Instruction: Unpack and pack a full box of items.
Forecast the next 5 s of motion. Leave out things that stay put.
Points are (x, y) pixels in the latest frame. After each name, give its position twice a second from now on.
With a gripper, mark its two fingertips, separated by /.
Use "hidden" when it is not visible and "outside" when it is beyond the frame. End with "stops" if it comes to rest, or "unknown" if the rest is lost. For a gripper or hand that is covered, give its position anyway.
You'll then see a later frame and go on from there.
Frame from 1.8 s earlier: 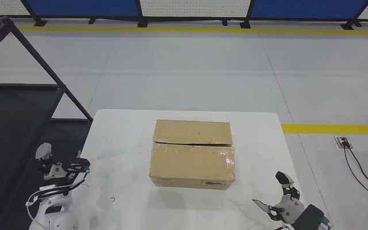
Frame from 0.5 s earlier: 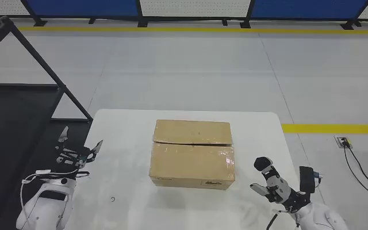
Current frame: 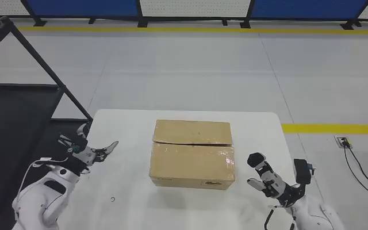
robot's left gripper: (84, 124)/(119, 144) (107, 130)/(125, 152) (121, 135)/(132, 151) (132, 146)/(125, 154) stops
robot's right gripper: (249, 183)/(251, 154) (257, 173)/(250, 148) (252, 166)/(247, 147) (242, 158)/(238, 148) (242, 159)/(234, 149) (251, 173)/(234, 155) (245, 211)/(228, 179) (238, 227)/(225, 197) (232, 229)/(223, 202) outside/(218, 205) (253, 197)/(224, 174)

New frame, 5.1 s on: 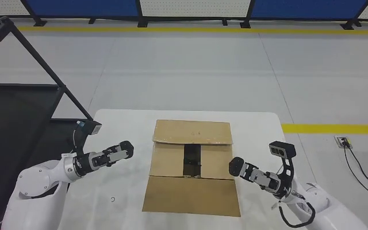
robot's left gripper: (132, 147)/(126, 154) (133, 146)/(126, 153) (122, 138)/(105, 147) stops
robot's right gripper: (259, 180)/(230, 163) (254, 171)/(229, 159) (246, 139)/(230, 150) (241, 132)/(226, 147) (240, 114)/(223, 127) (238, 114)/(221, 127) (223, 93)/(212, 111) (222, 87)/(215, 108) (217, 91)/(214, 114) (215, 92)/(212, 115) (224, 89)/(213, 108)

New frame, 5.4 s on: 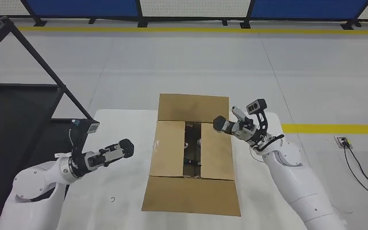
robot's left gripper: (133, 145)/(122, 152) (159, 150)/(155, 148) (168, 153)/(166, 151) (181, 155)/(189, 152) (193, 154)/(206, 149) (200, 151)/(214, 145) (212, 142)/(227, 139) (226, 136)/(242, 132) (228, 134)/(246, 130) (244, 137)/(268, 133) (251, 138)/(275, 135)
robot's right gripper: (236, 107)/(214, 122) (271, 141)/(237, 145) (279, 147)/(245, 151) (282, 162)/(249, 161) (295, 181)/(258, 175) (295, 182)/(259, 176) (296, 185)/(259, 176) (290, 201)/(254, 184) (289, 199)/(254, 182) (293, 193)/(261, 174) (277, 181)/(257, 167)

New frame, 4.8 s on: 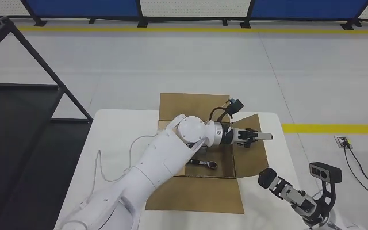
robot's left gripper: (249, 140)/(274, 136) (247, 133)/(269, 128) (223, 110)/(236, 108) (193, 126)/(203, 133) (190, 119)/(200, 123) (175, 113)/(178, 118) (146, 122)/(134, 131) (147, 124)/(135, 133) (144, 123)/(131, 132) (117, 132)/(98, 147) (115, 134)/(96, 148)
robot's right gripper: (292, 193)/(260, 173) (274, 174)/(258, 164) (269, 169)/(258, 167) (266, 163)/(256, 165) (266, 163)/(256, 165) (259, 155)/(251, 160) (259, 145)/(252, 154) (257, 148)/(250, 159) (262, 149)/(251, 156) (249, 149)/(239, 150) (230, 165)/(229, 157)

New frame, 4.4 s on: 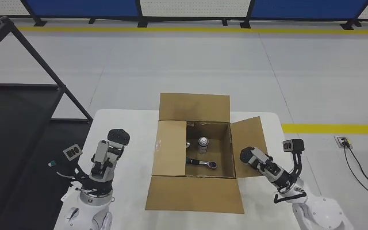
robot's left gripper: (121, 130)/(102, 144) (115, 134)/(96, 148) (101, 140)/(77, 153) (97, 148)/(74, 158) (103, 152)/(84, 154) (101, 157)/(85, 158) (103, 158)/(87, 159) (104, 163)/(90, 163) (105, 164)/(95, 165) (121, 166)/(125, 170) (129, 165)/(140, 167)
robot's right gripper: (255, 149)/(243, 152) (236, 161)/(232, 155) (191, 168)/(204, 162) (182, 154)/(198, 156) (181, 154)/(196, 158) (177, 150)/(187, 159) (174, 148)/(180, 155) (163, 147)/(167, 149) (149, 142)/(157, 145) (139, 148)/(150, 149) (142, 146)/(151, 147)

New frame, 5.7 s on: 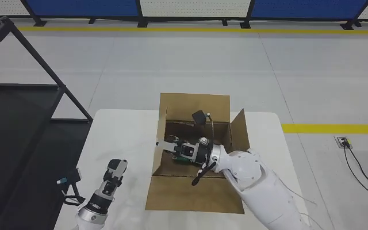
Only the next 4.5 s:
robot's left gripper: (118, 161)/(124, 161) (110, 159)/(114, 159) (116, 158)/(121, 159) (117, 159)/(123, 160) (118, 158)/(124, 159) (114, 156)/(119, 156) (101, 155)/(103, 155) (100, 155)/(101, 155) (88, 161)/(88, 161) (92, 166)/(94, 167)
robot's right gripper: (158, 144)/(166, 143) (198, 138)/(206, 138) (241, 141)/(242, 148) (247, 144)/(247, 156) (252, 144)/(249, 155) (232, 150)/(230, 147) (175, 171)/(186, 160) (175, 149)/(189, 151) (179, 127)/(194, 141) (172, 119)/(185, 134)

